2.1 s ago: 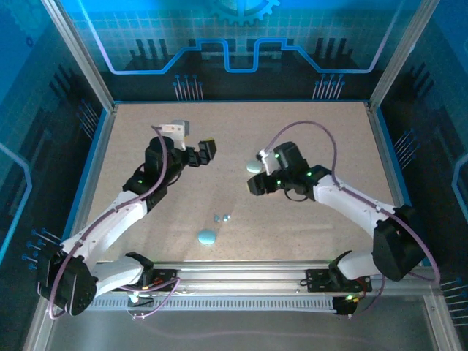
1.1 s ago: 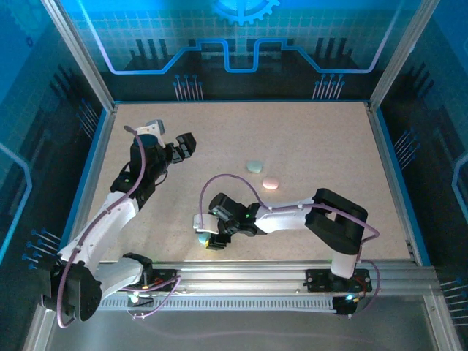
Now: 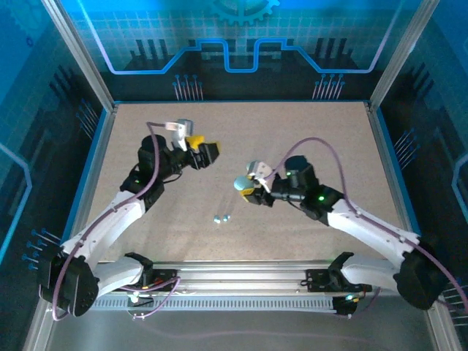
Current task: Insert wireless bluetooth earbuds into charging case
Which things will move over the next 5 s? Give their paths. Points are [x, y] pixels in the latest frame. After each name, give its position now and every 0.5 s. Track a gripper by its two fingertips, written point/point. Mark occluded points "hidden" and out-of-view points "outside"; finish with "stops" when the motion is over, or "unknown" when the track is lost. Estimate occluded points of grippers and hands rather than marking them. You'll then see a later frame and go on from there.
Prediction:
light blue charging case: [244, 184] [255, 171] [260, 164] [261, 160] [261, 155] [261, 152] [261, 151] [261, 151] [252, 162] [249, 167] [249, 168]
robot's left gripper: [202, 135]/[218, 141] [241, 143]/[251, 155] [254, 151]/[262, 158] [258, 154]/[261, 156] [256, 149]/[260, 149] [257, 147]/[260, 147] [257, 147]/[260, 147] [256, 146]/[260, 147] [247, 154]/[253, 169] [248, 161]/[251, 175] [248, 163]/[250, 177]
robot's right gripper: [241, 190]/[245, 181] [256, 179]/[261, 170] [257, 170]/[263, 160] [256, 165]/[265, 155] [259, 171]/[272, 156] [261, 161]/[271, 150] [260, 160]/[271, 148] [261, 158]/[268, 149] [254, 171]/[257, 161] [253, 176]/[254, 166] [253, 175]/[254, 165]

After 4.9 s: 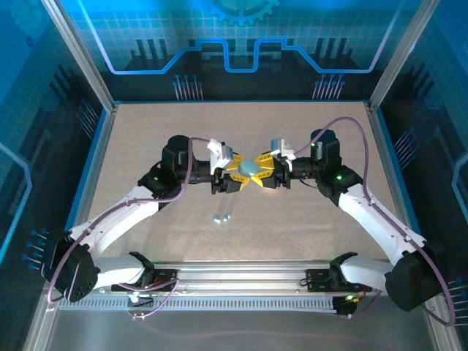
robot's right gripper: [253, 175]/[254, 165] [253, 175]/[254, 165] [253, 175]/[254, 165] [252, 176]/[253, 164] [255, 171]/[258, 157] [257, 162]/[262, 149] [253, 163]/[256, 154] [254, 159]/[255, 156] [254, 158]/[255, 155] [253, 159]/[255, 154] [256, 157]/[262, 144]

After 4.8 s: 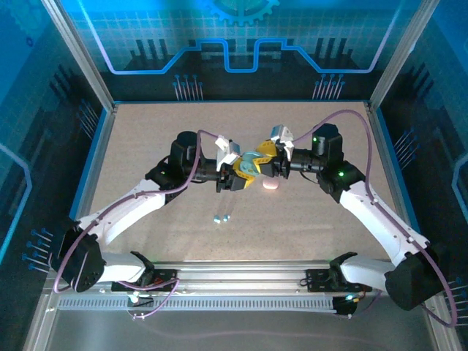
light blue charging case: [251, 163] [246, 160] [228, 144] [214, 134] stops
light blue earbud: [226, 218] [226, 218] [226, 218] [226, 218] [226, 218] [226, 218] [226, 221] [226, 224] [228, 225] [233, 223] [238, 221]
robot's left gripper: [253, 166]/[255, 176] [250, 164]/[253, 173] [229, 143]/[236, 151] [213, 133]/[221, 140] stops
robot's right gripper: [253, 160]/[257, 150] [261, 150]/[270, 135] [277, 148]/[286, 149] [231, 193]/[239, 193] [218, 210]/[225, 208] [222, 218]/[228, 216] [227, 226]/[232, 224] [225, 222]/[231, 219] [221, 226]/[227, 221] [222, 227]/[228, 223] [228, 224]/[232, 222]

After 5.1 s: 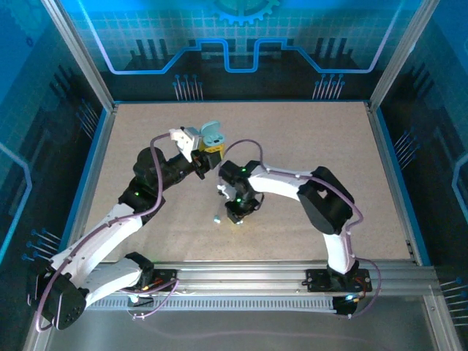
light blue charging case: [213, 134] [214, 135] [214, 135] [215, 135] [215, 135] [215, 135] [215, 135] [215, 135] [218, 137] [223, 142] [229, 147]
light blue earbud: [239, 221] [262, 217] [262, 217] [263, 217] [263, 217] [263, 217] [261, 215] [257, 201] [253, 187] [254, 189] [255, 191]
robot's left gripper: [214, 135]/[222, 142] [215, 135]/[223, 143] [215, 136]/[223, 143] [216, 136]/[223, 143] [216, 136]/[223, 143] [216, 136]/[223, 143] [216, 136]/[223, 143] [216, 136]/[223, 143] [219, 138]/[227, 145] [230, 148]/[236, 156] [232, 150]/[238, 158]
robot's right gripper: [235, 221]/[239, 219] [258, 215]/[264, 214] [255, 214]/[263, 212] [259, 215]/[265, 214] [258, 216]/[265, 214] [259, 216]/[265, 214] [259, 216]/[264, 215] [253, 197]/[258, 197] [249, 177]/[251, 178] [251, 168]/[252, 170] [253, 179]/[255, 181]

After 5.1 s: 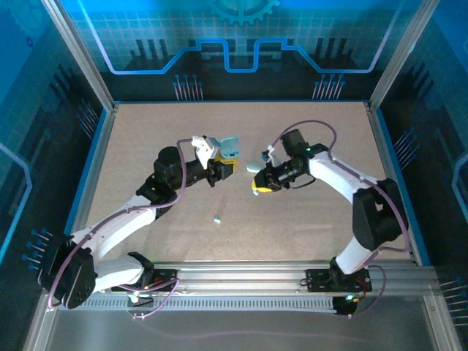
light blue charging case: [230, 148] [228, 147] [227, 147] [227, 147] [227, 147] [227, 147] [227, 148] [227, 150] [231, 154] [235, 158] [238, 157]
light blue earbud: [255, 192] [258, 214] [257, 216] [260, 216] [260, 217] [261, 216] [260, 189] [258, 162] [254, 160] [251, 158] [249, 158]
robot's left gripper: [231, 149]/[237, 157] [228, 147]/[235, 155] [228, 147]/[234, 155] [228, 147]/[234, 155] [228, 147]/[234, 156] [228, 147]/[234, 155] [226, 146]/[233, 154] [229, 150]/[235, 158] [236, 157]/[241, 167] stops
robot's right gripper: [253, 188]/[256, 189] [255, 213]/[258, 213] [253, 214]/[259, 213] [256, 216]/[262, 215] [256, 217]/[262, 215] [258, 216]/[262, 214] [257, 171]/[259, 172] [257, 158]/[257, 160] [252, 155]/[252, 157] [249, 151]/[250, 154] [248, 152]/[249, 155]

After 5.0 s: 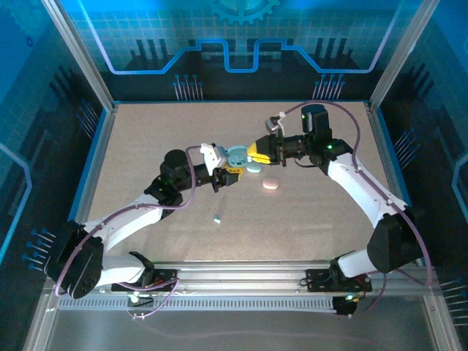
light blue charging case: [238, 157] [239, 157] [241, 158] [241, 159] [241, 158] [238, 154] [223, 143] [208, 133] [205, 134] stops
light blue earbud: [249, 158] [242, 162] [239, 161] [237, 160] [238, 161] [234, 158] [220, 149] [206, 140] [203, 141] stops
robot's left gripper: [240, 156]/[244, 165] [243, 155]/[248, 164] [244, 155]/[249, 165] [245, 156]/[250, 165] [245, 156]/[250, 165] [243, 153]/[248, 162] [227, 141]/[234, 149] [209, 133]/[218, 140] [204, 134]/[213, 141] stops
robot's right gripper: [248, 152]/[249, 155] [240, 159]/[242, 161] [239, 155]/[241, 156] [237, 156]/[239, 157] [238, 155]/[242, 157] [239, 155]/[247, 156] [274, 159]/[282, 160] [239, 200]/[248, 201] [215, 213]/[224, 212] [213, 217]/[221, 216] [214, 218]/[220, 216]

